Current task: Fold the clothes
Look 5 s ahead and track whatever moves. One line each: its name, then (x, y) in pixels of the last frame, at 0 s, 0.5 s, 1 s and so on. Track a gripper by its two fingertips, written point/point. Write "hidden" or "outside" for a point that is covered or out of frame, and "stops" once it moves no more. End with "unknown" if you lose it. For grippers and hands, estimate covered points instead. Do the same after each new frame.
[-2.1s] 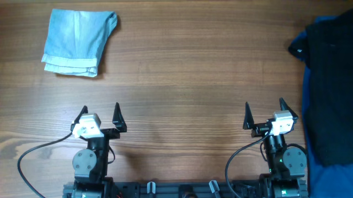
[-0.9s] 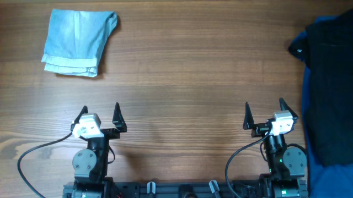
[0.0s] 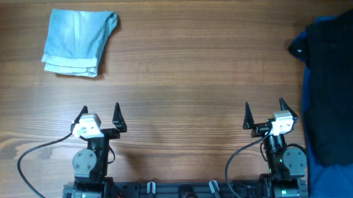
black shorts: (332, 91) (332, 91) (332, 91) (332, 91) (332, 91) (332, 91) (332, 91) (330, 90) (297, 82) (200, 87) (196, 87)
robot's right gripper: (247, 103)/(278, 99) (247, 103)/(278, 99) (248, 103)/(278, 99) (281, 52)/(323, 51) outside (306, 25)/(327, 28) (315, 31)/(334, 35) (321, 36)/(322, 36) (241, 22)/(242, 22) (118, 78)/(136, 67) (246, 43)/(272, 44)

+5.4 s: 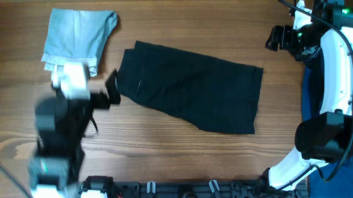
black shorts: (194, 86) (194, 86) (194, 86) (194, 86) (194, 86) (194, 86) (194, 83) (195, 78) (196, 73) stops
robot's left gripper: (79, 70)/(114, 71) (104, 31)/(132, 35) (109, 38)/(135, 40) (115, 40)/(134, 40) (122, 55)/(138, 54) (130, 56)/(130, 56) (137, 58)/(137, 58) (139, 55)/(139, 55) (136, 36)/(136, 36) (127, 38)/(128, 38) (123, 31)/(140, 30)
robot's right gripper: (266, 46)/(292, 50) (259, 63)/(275, 67) (242, 67)/(255, 70) (244, 67)/(252, 70) (243, 68)/(252, 70) (248, 69)/(248, 69) (250, 83)/(251, 83) (250, 54)/(250, 54) (249, 45)/(250, 45) (259, 54)/(259, 54) (249, 46)/(259, 47)

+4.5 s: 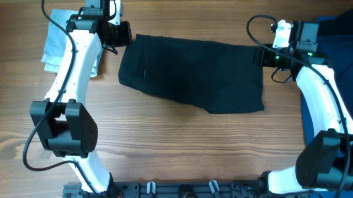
black shorts: (195, 73) (195, 73) (195, 73) (195, 73) (195, 73) (195, 73) (195, 73) (196, 74) (200, 77) stops
robot's left gripper: (126, 38)/(128, 38) (123, 32)/(140, 31) (124, 41)/(140, 40) (124, 42)/(140, 40) (124, 42)/(138, 40) (127, 48)/(136, 47) (125, 38)/(125, 38) (120, 76)/(120, 76) (128, 60)/(142, 57) (149, 45)/(161, 47) (147, 50)/(161, 52)
robot's right gripper: (260, 53)/(260, 53) (250, 46)/(260, 46) (249, 48)/(259, 48) (244, 48)/(255, 48) (249, 48)/(249, 48) (249, 49)/(249, 49) (258, 41)/(258, 41) (258, 99)/(258, 99) (254, 114)/(255, 114) (254, 110)/(254, 110) (254, 108)/(254, 108)

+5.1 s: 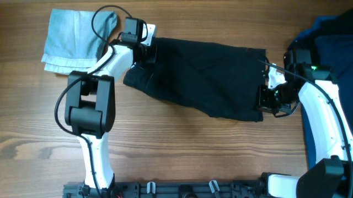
black shorts: (201, 78) (201, 77) (196, 85) (194, 93) (192, 99) (192, 99) (192, 94) (190, 83) (190, 83) (187, 80) (182, 73)
robot's left gripper: (148, 52)/(161, 54) (152, 45)/(152, 45) (133, 91)/(133, 91) (119, 130)/(142, 125) (127, 52)/(128, 52) (141, 63)/(141, 63) (144, 52)/(144, 52) (129, 21)/(129, 21) (137, 47)/(137, 47) (145, 65)/(145, 65) (128, 32)/(128, 32)
robot's right gripper: (254, 107)/(254, 107) (254, 108)/(254, 108) (256, 118)/(257, 118) (249, 123)/(265, 130) (264, 66)/(271, 69) (239, 68)/(240, 68) (242, 49)/(243, 49) (245, 20)/(247, 20) (251, 53)/(251, 53) (238, 65)/(238, 65) (239, 26)/(240, 26)

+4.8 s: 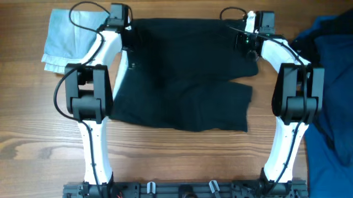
black shorts: (183, 74) (179, 72) (179, 72) (179, 72) (178, 74) (177, 77) stops
robot's left gripper: (136, 41)/(136, 41) (110, 17)/(119, 14) (110, 72)/(122, 68) (89, 106)/(115, 94) (100, 109)/(113, 102) (98, 124)/(106, 118) (88, 90)/(102, 80) (113, 103)/(126, 97) (113, 107)/(127, 102) (106, 79)/(123, 71) (106, 79)/(123, 70)
robot's right gripper: (238, 40)/(238, 40) (260, 36)/(273, 39) (251, 81)/(263, 87) (259, 73)/(276, 83) (259, 72)/(276, 82) (254, 80)/(268, 87) (235, 83)/(245, 92) (241, 70)/(241, 70) (237, 84)/(250, 87) (237, 112)/(252, 119) (232, 121)/(239, 124)

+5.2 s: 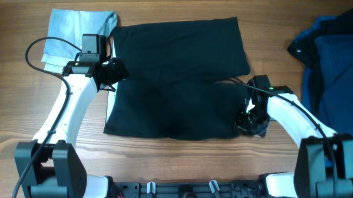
black shorts: (178, 79) (180, 84) (180, 85) (180, 85) (180, 85) (180, 85) (182, 85) (184, 86) (186, 86) (191, 88) (195, 90)
robot's left gripper: (106, 79)/(123, 70) (106, 79)/(123, 70) (106, 80)/(124, 71) (105, 81)/(123, 72) (105, 81)/(122, 73) (104, 82)/(122, 73) (104, 82)/(122, 74) (104, 82)/(122, 73) (105, 78)/(121, 70) (115, 80)/(128, 74) (134, 84)/(145, 81)
robot's right gripper: (238, 133)/(238, 133) (237, 133)/(250, 140) (237, 99)/(237, 99) (240, 89)/(240, 89) (254, 88)/(262, 97) (249, 91)/(253, 96) (248, 82)/(248, 82) (261, 70)/(266, 73) (239, 71)/(239, 71) (256, 80)/(256, 80) (264, 61)/(270, 62)

